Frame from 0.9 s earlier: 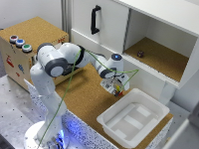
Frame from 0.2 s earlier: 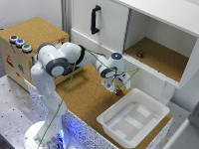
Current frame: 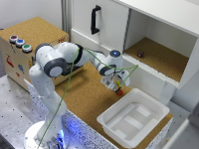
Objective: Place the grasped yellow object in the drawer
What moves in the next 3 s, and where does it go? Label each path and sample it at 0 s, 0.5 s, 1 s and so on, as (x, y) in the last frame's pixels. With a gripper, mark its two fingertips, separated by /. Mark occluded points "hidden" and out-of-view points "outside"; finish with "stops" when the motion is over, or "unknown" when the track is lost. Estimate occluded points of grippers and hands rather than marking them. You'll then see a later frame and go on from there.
yellow cube: (118, 83) (110, 71) hidden hidden (60, 51) hidden hidden
gripper: (121, 82)/(118, 80) (112, 70)/(109, 68) (96, 54)/(92, 53) (78, 46)/(74, 45) (62, 50)/(58, 50) (57, 56)/(53, 57) (57, 55)/(51, 58)

